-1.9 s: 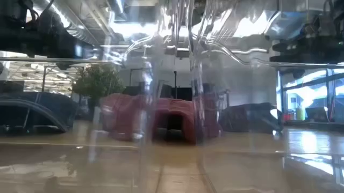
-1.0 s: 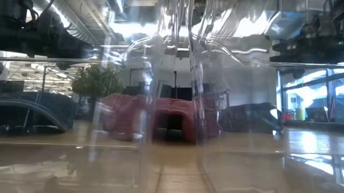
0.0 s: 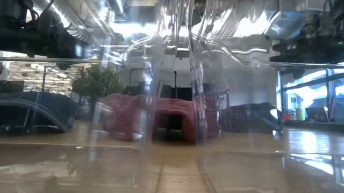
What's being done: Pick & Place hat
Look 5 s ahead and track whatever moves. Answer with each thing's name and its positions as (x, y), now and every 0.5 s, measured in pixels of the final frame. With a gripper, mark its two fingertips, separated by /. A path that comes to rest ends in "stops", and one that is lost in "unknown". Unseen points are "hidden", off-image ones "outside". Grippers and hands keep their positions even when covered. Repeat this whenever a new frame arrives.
black baseball cap: (250, 118) (250, 118) (250, 118) (250, 118) (250, 118) (250, 118) (250, 118) (251, 119) (247, 94) (217, 38) hidden
right gripper: (273, 48)/(270, 59) (272, 47)/(270, 59) (271, 47)/(270, 60) (271, 39)/(272, 54) (270, 64)/(281, 79) (270, 96)/(285, 108) (276, 116)/(285, 127) (277, 117)/(285, 123) (256, 86)/(267, 90) outside outside

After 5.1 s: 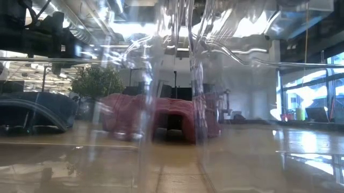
black baseball cap: hidden (333, 93) (336, 107) (339, 124) (341, 141) (342, 144) stops
maroon baseball cap: (160, 117) (160, 117) (160, 117) (160, 117) (160, 117) (160, 117) (160, 117) (160, 117) (157, 114) (153, 109) (142, 20)
left gripper: (94, 48)/(91, 56) (94, 48)/(91, 56) (94, 48)/(91, 56) (95, 47)/(92, 56) (96, 47)/(93, 56) (97, 47)/(94, 56) (97, 47)/(94, 56) (97, 47)/(94, 56) (95, 42)/(88, 54) (91, 35)/(82, 51) (84, 1)/(76, 11)
right gripper: outside outside outside outside outside outside outside (211, 105)/(228, 112) (201, 95)/(219, 102) (189, 83)/(207, 91) (180, 11)/(195, 15)

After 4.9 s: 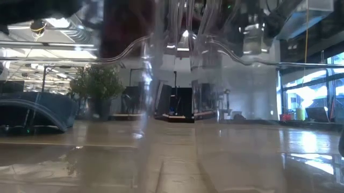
maroon baseball cap: (142, 24) (139, 5) hidden hidden hidden hidden hidden hidden (121, 14) (117, 20) (71, 26)

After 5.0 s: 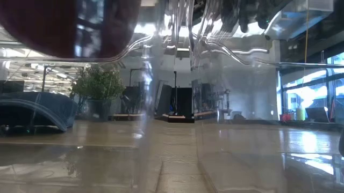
maroon baseball cap: (71, 26) (63, 25) (63, 32) (68, 42) (72, 53) (70, 62) (70, 68) stops

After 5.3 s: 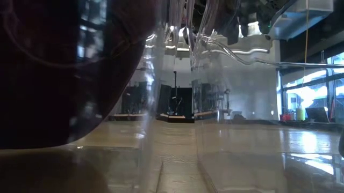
blue baseball cap: hidden hidden hidden hidden hidden hidden (194, 12) (192, 13) (191, 15) (190, 18) (190, 18)

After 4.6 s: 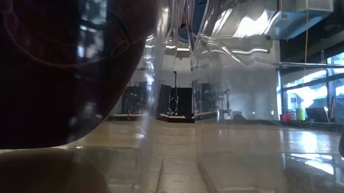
blue baseball cap: (190, 19) (190, 18) (191, 17) (191, 16) hidden (242, 11) (274, 36) (293, 60) (307, 82) (319, 99) (326, 99)

